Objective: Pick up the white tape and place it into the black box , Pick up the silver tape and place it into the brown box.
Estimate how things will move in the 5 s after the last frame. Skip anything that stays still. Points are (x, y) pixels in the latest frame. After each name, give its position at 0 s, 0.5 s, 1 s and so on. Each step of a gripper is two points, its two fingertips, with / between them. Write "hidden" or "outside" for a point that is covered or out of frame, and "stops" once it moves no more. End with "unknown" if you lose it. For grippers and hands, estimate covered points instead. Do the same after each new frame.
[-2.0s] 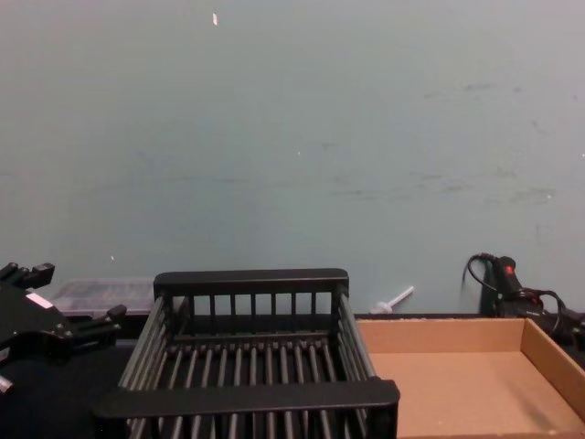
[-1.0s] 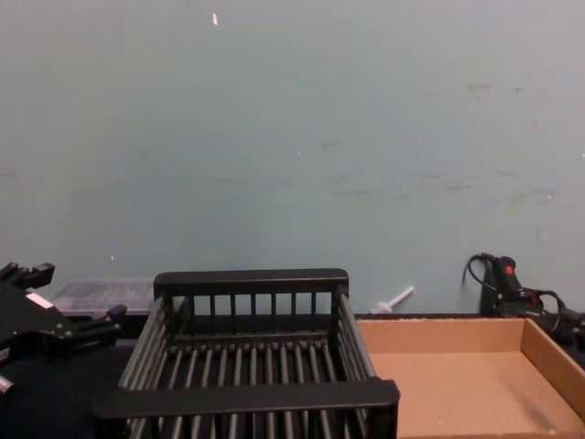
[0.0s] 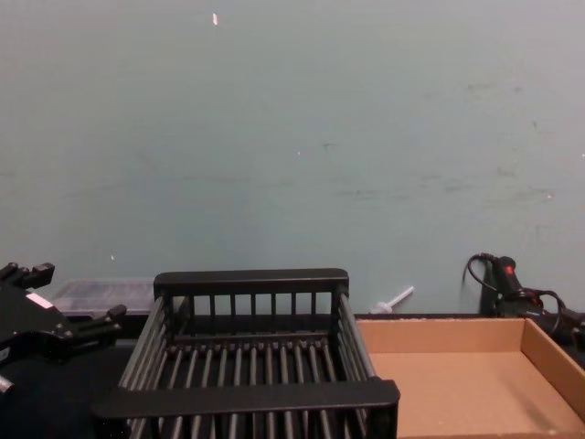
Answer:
right gripper: (575, 335)/(583, 297) (574, 333)/(583, 295) (574, 344)/(583, 305) (577, 388)/(583, 345) outside outside outside outside outside outside outside

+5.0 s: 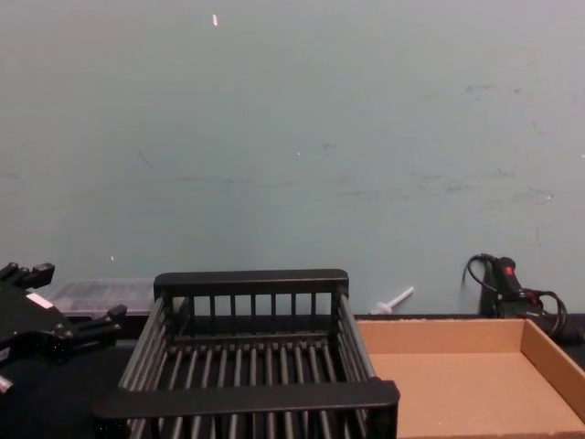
white tape roll: hidden hidden hidden hidden hidden (555, 376) (484, 289) (381, 265) (310, 280) (285, 311) (300, 382)
right gripper: outside outside outside outside outside outside (507, 263)/(518, 254) (402, 239)/(413, 230) (331, 253)/(341, 244) (306, 284)/(315, 274) (297, 289)/(322, 265)

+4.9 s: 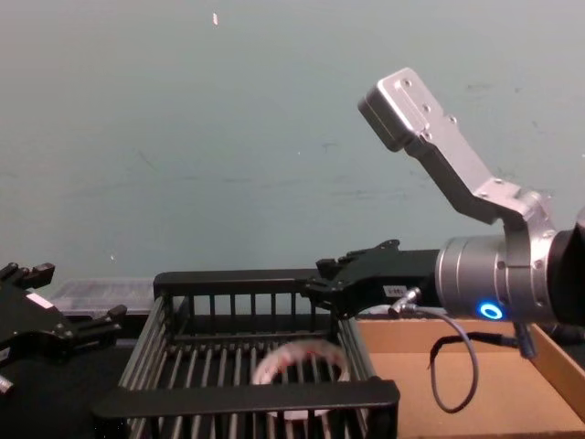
right gripper: (300, 287)/(320, 267) (285, 294)/(331, 259) (281, 298)/(336, 255) (348, 299)/(406, 257) (415, 300)/(475, 258) (473, 361)/(536, 316) (458, 417)/(496, 404) outside outside outside outside

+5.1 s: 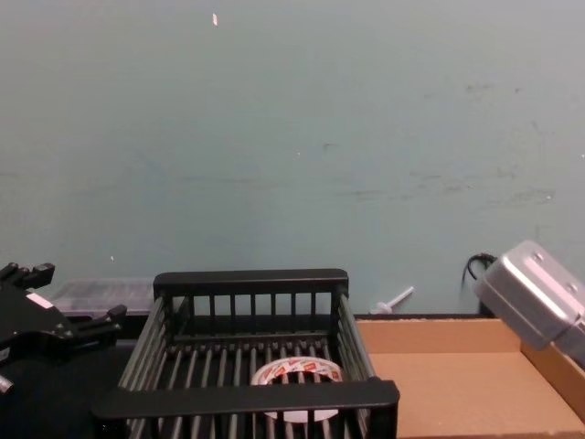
silver tape roll: hidden hidden hidden hidden (444, 437) (467, 385) (494, 318) (474, 319) (448, 336) (450, 356) (452, 386)
right gripper: outside outside outside outside (449, 437)/(462, 424) (472, 376)/(485, 363) (501, 297)/(513, 287) (479, 297)/(492, 288) (452, 316)/(465, 308) (451, 329)/(467, 319) (443, 327)/(473, 312)

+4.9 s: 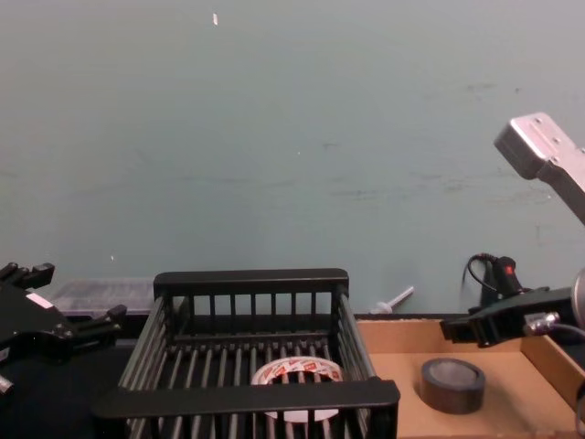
right gripper: (443, 329)/(472, 316) (443, 316)/(480, 298) (442, 303)/(489, 280) (448, 297)/(504, 270) (481, 320)/(546, 290) (501, 334)/(571, 302) stops

